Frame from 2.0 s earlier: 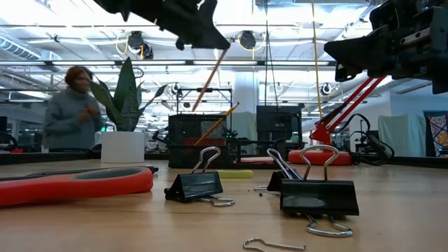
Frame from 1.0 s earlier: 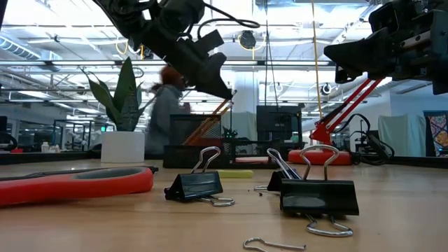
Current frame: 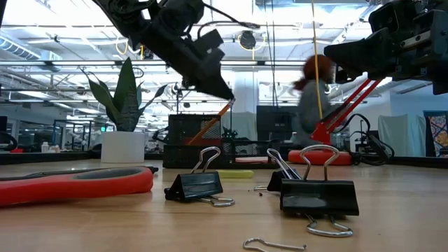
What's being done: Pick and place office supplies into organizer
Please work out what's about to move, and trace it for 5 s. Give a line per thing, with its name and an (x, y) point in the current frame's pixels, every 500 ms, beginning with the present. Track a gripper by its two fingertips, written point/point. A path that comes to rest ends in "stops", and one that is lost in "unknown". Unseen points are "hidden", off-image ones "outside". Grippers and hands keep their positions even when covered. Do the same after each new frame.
robot's left gripper: (230, 96)/(233, 96) (193, 37)/(195, 34) (152, 60)/(154, 54) (123, 141)/(121, 135) (129, 158)/(128, 153) (129, 187)/(127, 186) (147, 167)/(146, 163) (127, 138)/(128, 135) (137, 152)/(140, 152) (131, 170)/(134, 172) (128, 177)/(128, 180)

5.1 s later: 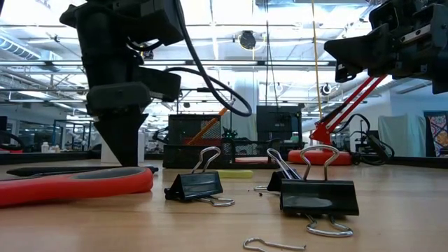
black pen: (80, 171) (87, 169) (117, 132) (148, 127) (178, 123) (203, 120) (203, 124) (204, 128) stops
robot's left gripper: (126, 178)/(126, 181) (133, 170)/(133, 171) (164, 116)/(164, 116) (218, 7)/(218, 7) (224, 57)/(224, 57) (228, 101)/(228, 101) (223, 106)/(224, 106) (226, 101)/(229, 101) (186, 40)/(187, 39) (40, 69)/(40, 65) outside

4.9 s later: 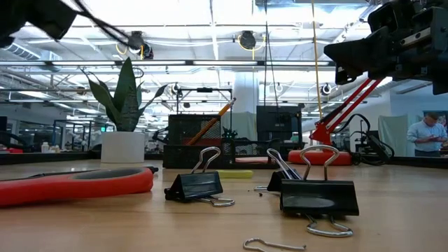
black pen: hidden hidden hidden (3, 169) (7, 170) (11, 171) (13, 172) (14, 172) (16, 171) (18, 171) (34, 163)
robot's left gripper: outside outside outside outside (24, 178)/(32, 180) (43, 178)/(45, 181) (60, 173)/(61, 174) (77, 143)/(79, 141) (41, 162)/(36, 162) (30, 182)/(24, 186) (63, 173)/(62, 173)

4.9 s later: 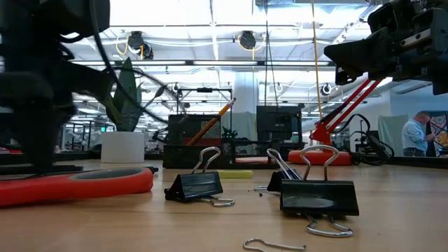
black pen: (20, 170) (91, 135) (195, 59) (196, 87) (198, 115) (199, 132) stops
robot's left gripper: (50, 178)/(49, 179) (129, 126)/(128, 125) (205, 44)/(207, 43) (215, 84)/(217, 84) (215, 117)/(216, 117) (215, 115)/(219, 116) (189, 48)/(193, 47) (150, 71)/(152, 68) (131, 156)/(143, 160) (131, 171)/(146, 175) (131, 186)/(138, 190)

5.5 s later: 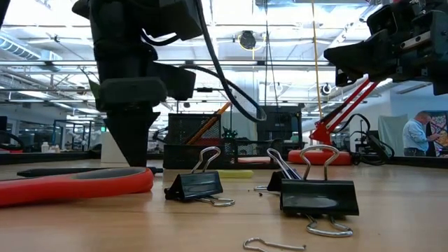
black pen: (90, 172) (179, 85) (212, 50) (204, 99) (193, 120) (190, 122) (191, 128) (193, 133) stops
robot's left gripper: (145, 175)/(146, 176) (222, 44)/(223, 42) (233, 29)/(234, 28) (222, 81)/(223, 81) (208, 105)/(209, 105) (206, 107)/(208, 106) (212, 83)/(216, 80) (164, 65)/(167, 57) (126, 133)/(137, 125) (109, 181)/(122, 181) (96, 189)/(105, 192)

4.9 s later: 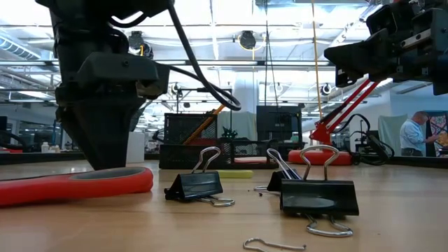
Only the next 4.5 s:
black pen: (56, 179) (57, 176) (119, 146) (223, 160) (247, 169) (246, 169) (246, 162) (253, 127) (259, 92) (239, 30)
robot's left gripper: (99, 189)/(110, 191) (99, 191)/(101, 192) (163, 161)/(164, 160) (231, 44)/(231, 44) (232, 77)/(232, 74) (253, 151)/(251, 153) (240, 176)/(239, 178) (242, 183)/(242, 184) (271, 105)/(270, 105) (241, 18)/(241, 17)

